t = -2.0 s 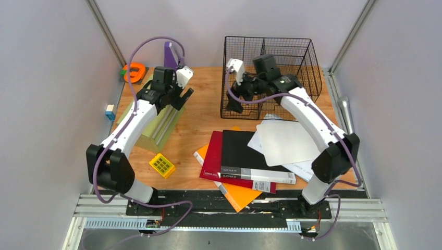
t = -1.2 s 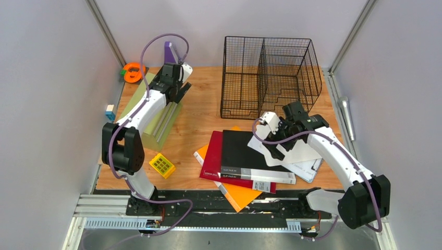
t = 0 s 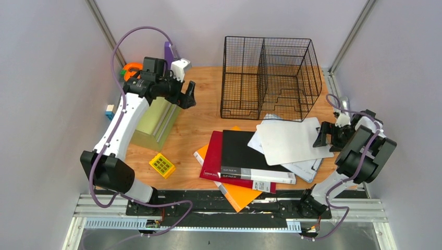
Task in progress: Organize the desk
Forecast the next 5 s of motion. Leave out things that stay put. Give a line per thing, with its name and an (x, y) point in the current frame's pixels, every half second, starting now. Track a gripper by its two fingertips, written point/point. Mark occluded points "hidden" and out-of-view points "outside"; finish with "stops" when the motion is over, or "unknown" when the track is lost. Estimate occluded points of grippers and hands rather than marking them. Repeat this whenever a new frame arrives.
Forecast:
white clipboard: (293, 142) (290, 140) (287, 139) (288, 140) (288, 140) (286, 138) (284, 136) (283, 135) (282, 135) stops
robot's left gripper: (180, 95)/(195, 103) (184, 94)/(198, 102) (185, 97)/(199, 105) (186, 97)/(200, 105) (188, 98)/(202, 105) (196, 98)/(209, 106) (229, 113)/(238, 128) (266, 143)/(268, 164) (268, 142)/(270, 161) (268, 147)/(268, 150) (267, 144)/(267, 144)
robot's right gripper: (314, 145)/(329, 149) (316, 142)/(331, 146) (317, 142)/(322, 144) (323, 145)/(323, 145) (326, 145)/(326, 145) (322, 141)/(322, 141) (319, 137)/(320, 137) (318, 138)/(318, 138) (317, 140)/(318, 140) (316, 141)/(317, 141) (314, 142)/(316, 146)

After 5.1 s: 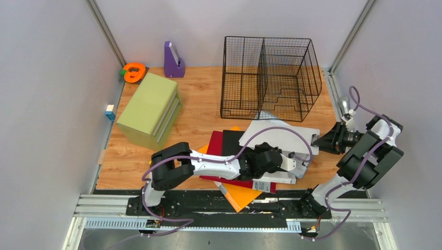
white clipboard: (280, 137) (283, 139) (285, 140) (287, 142) (294, 140) (294, 140) (294, 140) (294, 139) (296, 132) stops
black wire desk organizer: (269, 78) (269, 78) (269, 78) (269, 78) (269, 78) (269, 78) (268, 78) (256, 81) (243, 82) stops
robot's left gripper: (266, 144)/(266, 144) (269, 147)/(269, 147) (269, 150)/(269, 150) (268, 138)/(267, 156) (235, 84)/(248, 102) (213, 66)/(229, 74) (221, 72)/(227, 73) (211, 77)/(211, 77) (197, 86)/(197, 86) (197, 89)/(198, 88) (194, 105)/(209, 97)
robot's right gripper: (314, 143)/(316, 146) (312, 145)/(313, 149) (311, 144)/(311, 145) (314, 143)/(314, 144) (319, 140)/(319, 141) (319, 140)/(319, 141) (319, 140)/(319, 141) (319, 140)/(319, 141) (320, 134)/(320, 135) stops

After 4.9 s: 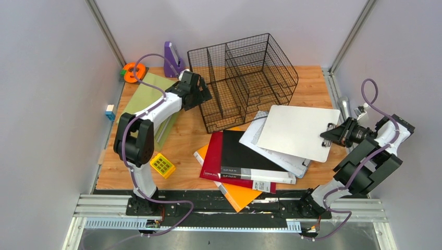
white clipboard: (298, 133) (291, 134) (289, 133) (285, 135) (282, 133) (282, 135) (283, 135) (284, 134) (286, 133) (288, 129) (289, 121)
black wire desk organizer: (241, 82) (241, 82) (241, 82) (241, 81) (241, 80) (241, 80) (239, 77) (237, 77) (234, 78) stops
robot's left gripper: (194, 105)/(209, 97) (193, 103)/(209, 96) (198, 102)/(214, 96) (199, 100)/(215, 95) (199, 98)/(215, 95) (198, 97)/(214, 94) (200, 97)/(205, 96) (192, 102)/(203, 98) (192, 101)/(207, 95) (188, 97)/(204, 92) (188, 98)/(204, 92)
robot's right gripper: (321, 135)/(322, 135) (314, 135)/(314, 136) (314, 132)/(314, 133) (310, 136)/(310, 137) (306, 134)/(307, 135) (307, 136)/(308, 136) (308, 137)/(309, 137) (308, 136)/(308, 137) (308, 136)/(308, 137) (311, 133)/(312, 134) (314, 125)/(313, 126)

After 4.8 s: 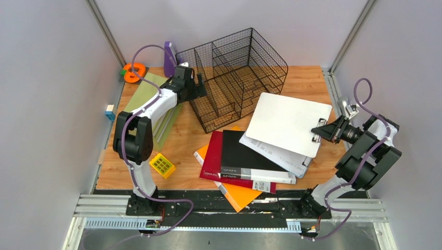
white clipboard: (289, 124) (289, 118) (286, 118) (288, 118) (290, 117) (289, 117) (288, 116) (288, 115) (290, 112) (287, 114) (284, 116)
robot's left gripper: (188, 98)/(204, 92) (188, 98)/(204, 92) (188, 98)/(204, 93) (188, 97)/(204, 93) (188, 98)/(204, 94) (191, 108)/(207, 105) (193, 107)/(209, 107) (224, 95)/(236, 111) (254, 105)/(258, 124) (258, 106)/(259, 126) (260, 110)/(257, 129)
robot's right gripper: (312, 129)/(312, 130) (314, 125)/(314, 125) (311, 127)/(311, 128) (303, 124)/(303, 125) (313, 125)/(313, 126) (315, 123)/(315, 124) (312, 123)/(312, 124) (314, 120)/(313, 121) (314, 118)/(314, 119) (312, 116)/(312, 117) (309, 122)/(309, 123)

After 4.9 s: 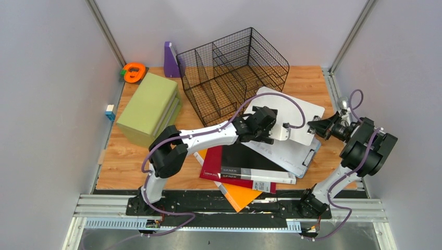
white clipboard: (284, 116) (286, 116) (287, 115) (287, 113) (285, 113) (282, 112) (279, 111) (275, 110) (272, 109) (269, 109) (266, 108)
black wire desk organizer: (232, 79) (232, 79) (232, 79) (232, 79) (232, 79) (231, 79) (231, 78) (229, 78) (227, 77) (225, 76) (223, 75)
robot's left gripper: (260, 110)/(258, 129) (260, 109)/(256, 125) (259, 109)/(257, 117) (256, 108)/(254, 113) (254, 108)/(253, 112) (252, 107)/(251, 110) (246, 104)/(245, 106) (243, 99)/(240, 111) (237, 99)/(235, 117) (207, 82)/(220, 99) (209, 69)/(228, 78)
robot's right gripper: (309, 122)/(308, 123) (311, 120)/(311, 121) (310, 123)/(310, 124) (308, 124)/(308, 124) (306, 125)/(306, 126) (302, 128)/(302, 129) (294, 126)/(294, 126) (287, 127)/(287, 128) (284, 126)/(284, 127) (283, 125)/(283, 126) (277, 124)/(277, 125)

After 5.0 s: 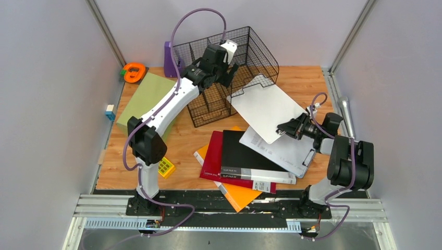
white clipboard: (267, 108) (262, 108) (261, 106) (269, 103) (278, 100) (274, 97) (267, 93) (255, 85) (256, 85) (254, 84) (252, 80)
black wire desk organizer: (223, 75) (221, 74) (220, 74) (227, 76) (234, 79) stops
robot's left gripper: (210, 68)/(228, 77) (207, 76)/(225, 79) (206, 78)/(222, 80) (208, 79)/(223, 80) (232, 90)/(246, 92) (251, 103)/(265, 106) (247, 101)/(260, 104) (245, 101)/(259, 105) (243, 94)/(258, 100) (240, 93)/(256, 100) (236, 95)/(251, 103)
robot's right gripper: (277, 124)/(277, 125) (272, 126)/(272, 127) (267, 125)/(268, 128) (269, 123)/(269, 124) (282, 115)/(282, 116) (279, 114)/(279, 115) (272, 108)/(272, 110) (260, 98)/(261, 103) (264, 105)/(267, 110) (269, 109)/(270, 111) (264, 104)/(265, 105)

